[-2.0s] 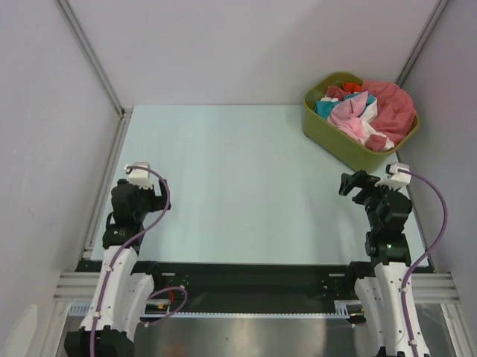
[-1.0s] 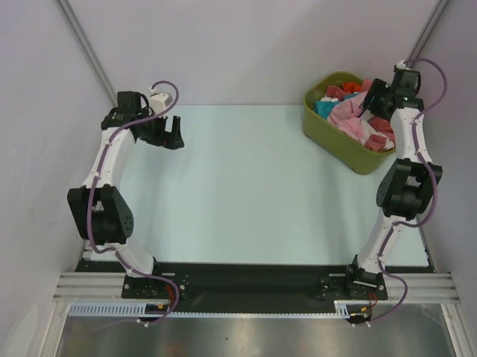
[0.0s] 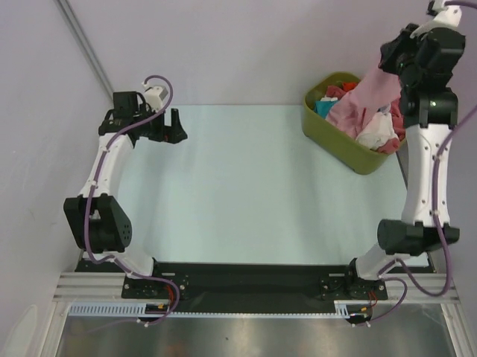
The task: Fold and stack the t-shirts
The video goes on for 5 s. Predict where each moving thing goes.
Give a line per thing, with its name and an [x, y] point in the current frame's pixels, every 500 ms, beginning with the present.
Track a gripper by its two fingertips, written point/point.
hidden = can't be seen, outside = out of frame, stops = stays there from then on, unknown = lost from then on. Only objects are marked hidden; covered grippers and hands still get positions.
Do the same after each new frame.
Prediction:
pink t-shirt: [361, 104] [269, 106] [210, 192] [227, 201] [218, 183] [210, 165] [203, 153] [202, 159] [206, 173] stops
robot's left gripper: [166, 132]/[186, 136] [131, 123]/[154, 123] [153, 139]/[170, 144] [175, 200]/[189, 212] [182, 204]/[182, 204] [135, 115]/[135, 115] [84, 91]/[84, 91] [150, 90]/[150, 90] [156, 108]/[175, 118] [159, 191]/[171, 205] [157, 210]/[169, 225]
robot's right gripper: [383, 47]/[383, 47] [268, 12]/[268, 12] [258, 106]/[258, 106] [281, 146]/[281, 146] [289, 146]/[289, 146] [315, 122]/[315, 122] [313, 133]/[313, 133] [295, 128]/[295, 129] [283, 125]/[298, 133] [293, 164]/[308, 168] [294, 168]/[294, 168]

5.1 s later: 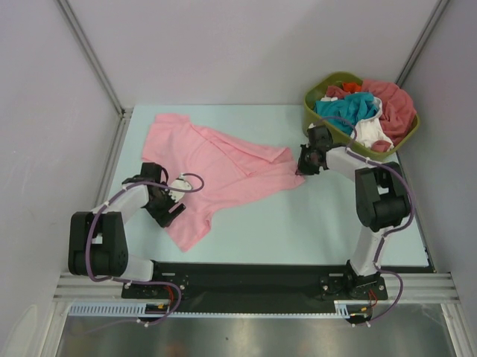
pink t-shirt: [206, 173] [217, 178] [218, 181] [221, 173] [219, 153] [197, 132] [204, 131] [216, 151] [219, 176] stops
robot's left gripper: [157, 210]/[169, 225] [158, 211]/[167, 227] [159, 213]/[165, 230] [164, 210]/[164, 210] [116, 142]/[116, 142] [101, 78]/[101, 78] [105, 79]/[105, 79] [139, 176]/[139, 176] [153, 210]/[154, 211] [146, 189]/[152, 193] [156, 224]/[164, 228]
robot's right gripper: [298, 173]/[298, 173] [306, 197]/[318, 201] [305, 208]/[318, 213] [310, 200]/[310, 200] [321, 130]/[321, 130] [288, 73]/[288, 73] [303, 56]/[303, 56] [301, 163]/[301, 163] [299, 192]/[299, 192] stops

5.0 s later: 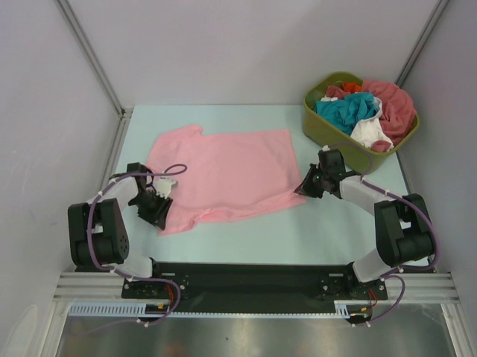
pink t-shirt: [219, 178] [219, 177] [220, 174] [221, 171] [221, 168] [221, 168] [222, 169] [226, 174] [234, 189] [235, 194] [235, 194]
robot's left gripper: [157, 224]/[164, 228] [162, 227]/[162, 227] [158, 198]/[158, 198] [158, 184]/[158, 184] [158, 172]/[159, 172] [154, 160]/[162, 164] [151, 203]/[161, 211] [157, 208]/[157, 208] [161, 230]/[165, 235] [150, 173]/[160, 178] [163, 149]/[174, 150]
robot's right gripper: [297, 191]/[297, 191] [300, 190]/[300, 190] [299, 186]/[299, 186] [295, 175]/[295, 175] [292, 170]/[297, 173] [297, 166]/[311, 172] [298, 191]/[302, 192] [305, 206]/[305, 206] [311, 224]/[326, 234] [306, 205]/[306, 205] [302, 196]/[302, 196]

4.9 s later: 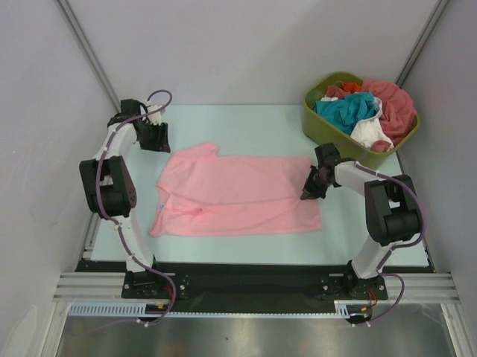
pink t-shirt: [235, 194] [235, 194] [235, 194] [235, 194] [235, 193] [235, 193] [235, 193] [235, 193] [235, 194] [236, 201] [238, 205]
robot's left gripper: [160, 150]/[170, 151] [165, 148]/[177, 148] [176, 149]/[185, 149] [187, 152]/[187, 152] [185, 143]/[185, 143] [186, 146]/[186, 146] [184, 147]/[184, 147] [184, 147]/[184, 147] [187, 148]/[187, 148] [182, 175]/[182, 175] [174, 180]/[179, 186]
robot's right gripper: [302, 198]/[302, 198] [303, 174]/[313, 179] [302, 149]/[314, 152] [303, 148]/[313, 151] [303, 150]/[315, 153] [302, 152]/[314, 155] [304, 153]/[316, 158] [307, 156]/[315, 161] [311, 159]/[311, 159] [312, 181]/[312, 181] [310, 193]/[310, 193]

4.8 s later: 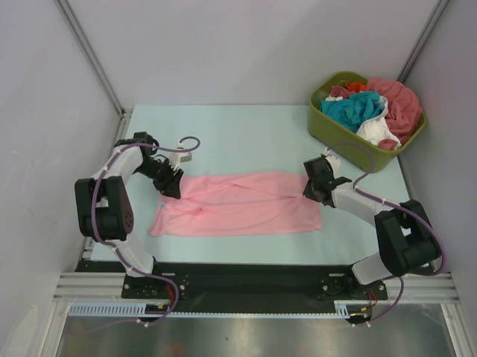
robot's left gripper: [176, 191]/[180, 197] [178, 174]/[184, 178] [177, 188]/[177, 188] [173, 178]/[173, 178] [175, 184]/[175, 184] [172, 181]/[179, 188] [167, 194]/[177, 199] [176, 197]/[177, 197] [177, 197]/[177, 197] [176, 195]/[176, 195] [170, 188]/[170, 188]
robot's right gripper: [310, 193]/[310, 193] [310, 193]/[310, 193] [312, 194]/[312, 194] [317, 191]/[317, 191] [318, 200]/[318, 200] [304, 192]/[314, 193] [234, 188]/[239, 184] [232, 199]/[234, 196] [230, 194]/[233, 189] [232, 192]/[232, 192] [233, 194]/[233, 194]

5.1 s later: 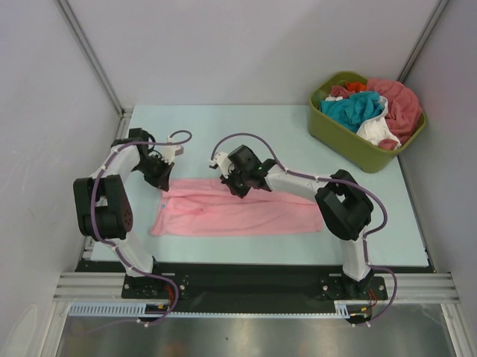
pink t-shirt: [238, 207] [238, 208] [238, 208] [238, 207] [237, 204] [230, 195] [227, 195] stops
robot's left gripper: [168, 190]/[168, 190] [164, 193]/[170, 198] [151, 172]/[164, 178] [155, 179]/[164, 183] [165, 172]/[165, 172] [181, 129]/[181, 129] [206, 128]/[206, 128] [195, 115]/[207, 124] [207, 127]/[216, 140] [236, 241]/[228, 257] [243, 254]/[238, 262]
robot's right gripper: [233, 193]/[233, 193] [232, 202]/[237, 195] [273, 164]/[284, 161] [302, 180]/[313, 180] [311, 182]/[313, 182] [297, 193]/[297, 193] [282, 230]/[282, 230] [288, 229]/[293, 230] [287, 221]/[295, 221] [283, 229]/[290, 229] [282, 234]/[289, 233]

